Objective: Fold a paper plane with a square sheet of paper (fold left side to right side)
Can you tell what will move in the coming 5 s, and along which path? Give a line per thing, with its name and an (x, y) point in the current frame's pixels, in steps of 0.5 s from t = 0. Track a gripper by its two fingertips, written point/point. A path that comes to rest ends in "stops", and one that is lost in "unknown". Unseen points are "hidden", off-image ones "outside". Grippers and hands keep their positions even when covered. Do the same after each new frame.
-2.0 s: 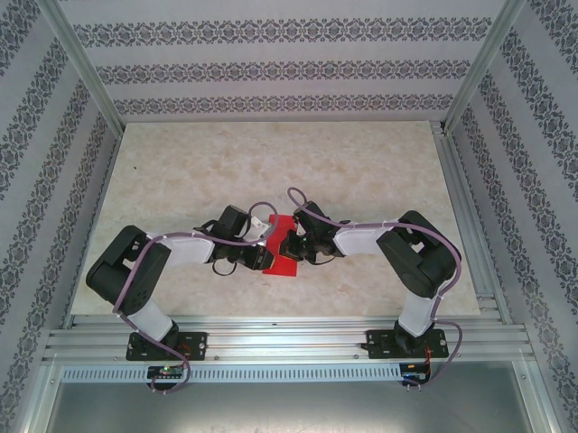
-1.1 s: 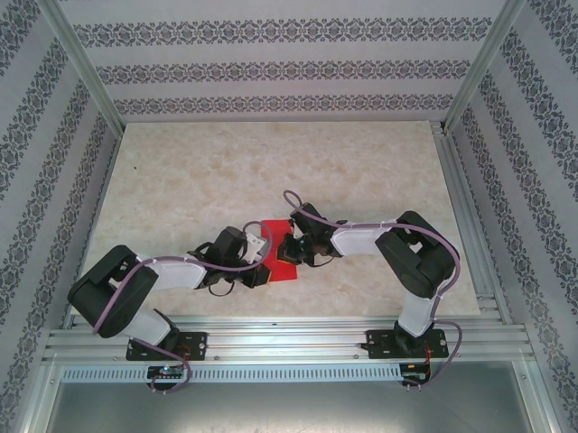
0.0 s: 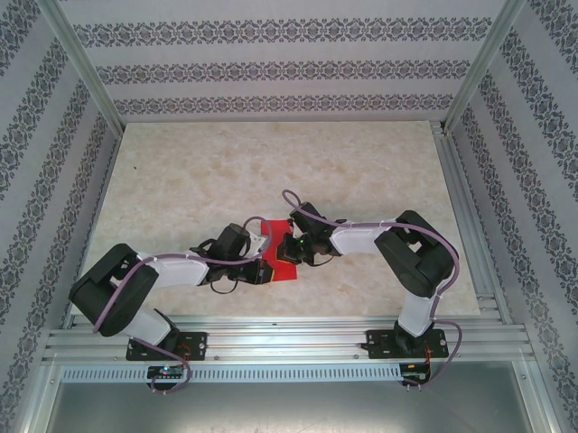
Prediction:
robot's left gripper: (273, 277)/(273, 277) (273, 278)/(273, 278) (273, 278)/(273, 278) (273, 278)/(273, 278) (273, 278)/(273, 278) (273, 278)/(273, 278) (272, 278)/(272, 278) (259, 286)/(259, 286) (249, 275)/(260, 276) (256, 264)/(271, 261) (271, 247)/(275, 247)
robot's right gripper: (279, 259)/(279, 259) (279, 249)/(279, 249) (275, 267)/(275, 267) (282, 262)/(282, 262) (294, 251)/(294, 251) (296, 234)/(296, 234) (281, 259)/(281, 259) (282, 259)/(282, 259) (281, 247)/(286, 247) (288, 241)/(300, 241) (291, 246)/(303, 249)

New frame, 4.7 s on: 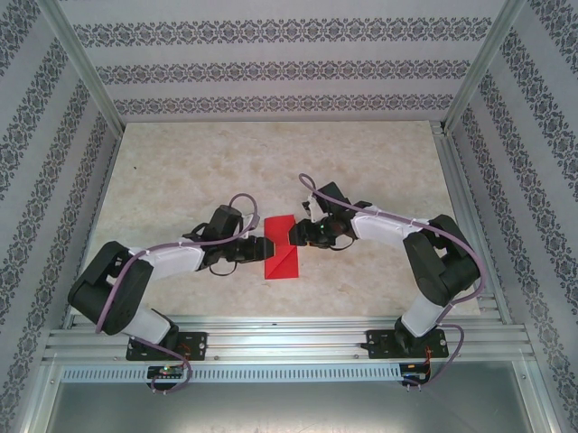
red folded paper: (281, 247) (281, 247) (281, 246) (280, 245) (285, 221) (286, 203) (282, 199) (281, 195) (280, 201) (278, 219) (279, 234)
robot's left gripper: (264, 255)/(274, 252) (272, 247)/(272, 247) (268, 246)/(268, 246) (265, 245)/(269, 244) (241, 217)/(256, 212) (258, 217)/(264, 210) (271, 216)/(274, 211) (272, 213)/(272, 212) (274, 211)/(274, 211) (269, 234)/(269, 234) (282, 241)/(297, 254)
robot's right gripper: (290, 242)/(303, 244) (288, 244)/(299, 247) (286, 244)/(295, 248) (287, 246)/(287, 246) (292, 219)/(292, 219) (294, 195)/(294, 195) (288, 194)/(288, 194) (296, 197)/(296, 197) (339, 196)/(350, 202) (373, 216)/(385, 225) (381, 223)/(392, 232)

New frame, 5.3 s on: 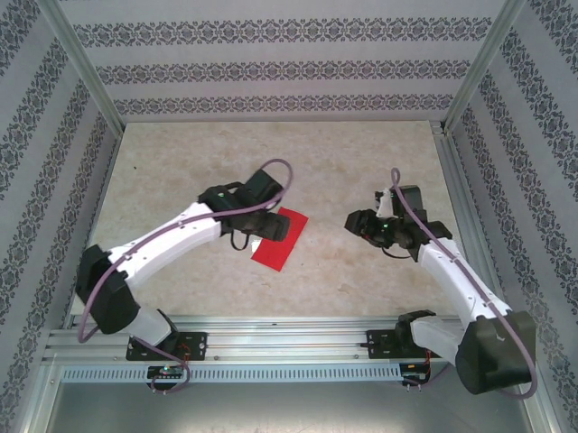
robot's left gripper: (258, 223)/(282, 231) (238, 235)/(260, 230) (243, 238)/(265, 233) (250, 247)/(267, 242) (255, 250)/(268, 245) (263, 248)/(266, 247) (261, 247)/(269, 244) (266, 242)/(266, 242) stops
robot's right gripper: (345, 225)/(355, 231) (295, 215)/(303, 219) (294, 222)/(303, 225) (295, 222)/(304, 225) (295, 222)/(304, 225) (294, 221)/(304, 225) (295, 218)/(306, 221) (291, 228)/(304, 230) (260, 262)/(275, 256) (256, 258)/(270, 248) (258, 260)/(270, 249)

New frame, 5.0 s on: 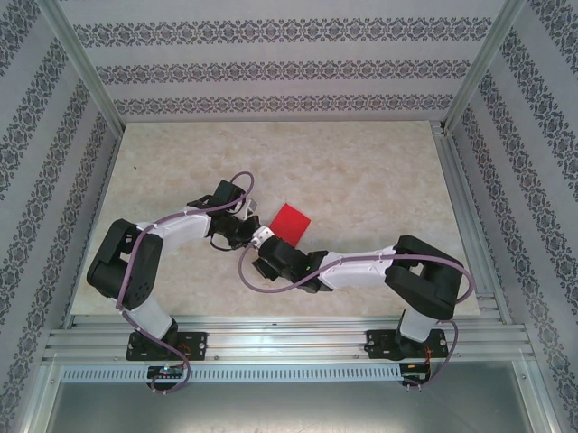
robot's left gripper: (265, 242)/(266, 242) (266, 243)/(267, 242) (266, 244)/(269, 243) (265, 228)/(272, 224) (285, 228)/(289, 226) (286, 231)/(289, 230) (286, 231)/(289, 230) (286, 231)/(289, 230) (289, 230)/(292, 229) (291, 224)/(295, 223) (297, 221)/(299, 220)
robot's right gripper: (258, 260)/(270, 249) (262, 268)/(274, 256) (264, 260)/(269, 255) (272, 262)/(272, 261) (275, 261)/(276, 261) (273, 259)/(278, 256) (269, 257)/(272, 254) (281, 248)/(281, 248) (288, 241)/(288, 241) stops

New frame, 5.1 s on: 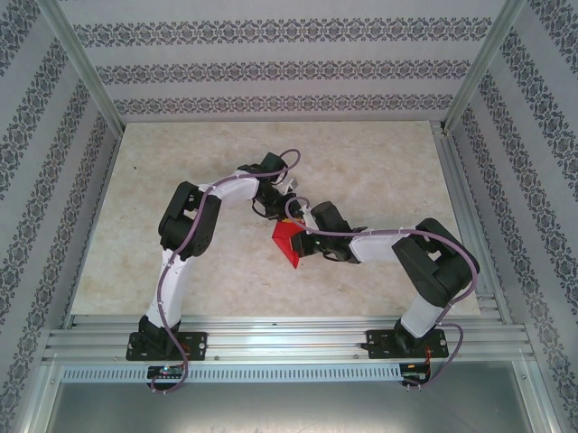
robot's left gripper: (297, 221)/(299, 220) (296, 221)/(299, 220) (296, 221)/(299, 221) (296, 221)/(299, 221) (296, 221)/(299, 221) (296, 221)/(299, 221) (296, 221)/(300, 220) (280, 205)/(285, 204) (293, 230)/(294, 229) (291, 237)/(292, 236) (285, 245)/(287, 245)

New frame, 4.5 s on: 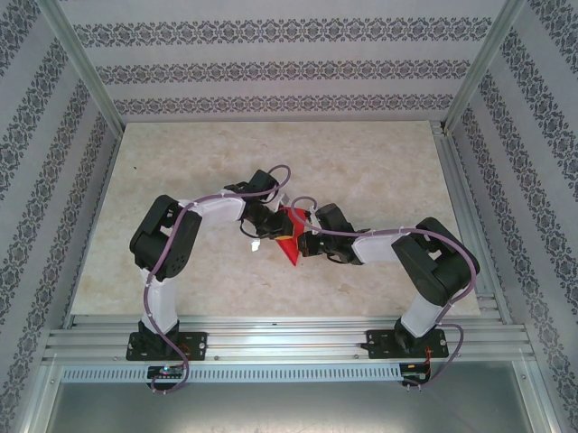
robot's left gripper: (290, 237)/(292, 237) (285, 245)/(287, 245) (286, 246)/(287, 245) (286, 246)/(288, 245) (287, 246)/(289, 245) (289, 246)/(291, 246) (290, 246)/(291, 246) (290, 246)/(292, 245) (289, 225)/(292, 225) (291, 255)/(291, 255) (294, 255)/(294, 255)
robot's right gripper: (298, 244)/(298, 244) (298, 244)/(298, 244) (301, 242)/(303, 242) (288, 258)/(288, 258) (289, 261)/(289, 261) (295, 266)/(295, 266) (304, 271)/(304, 271) (295, 265)/(295, 265) stops

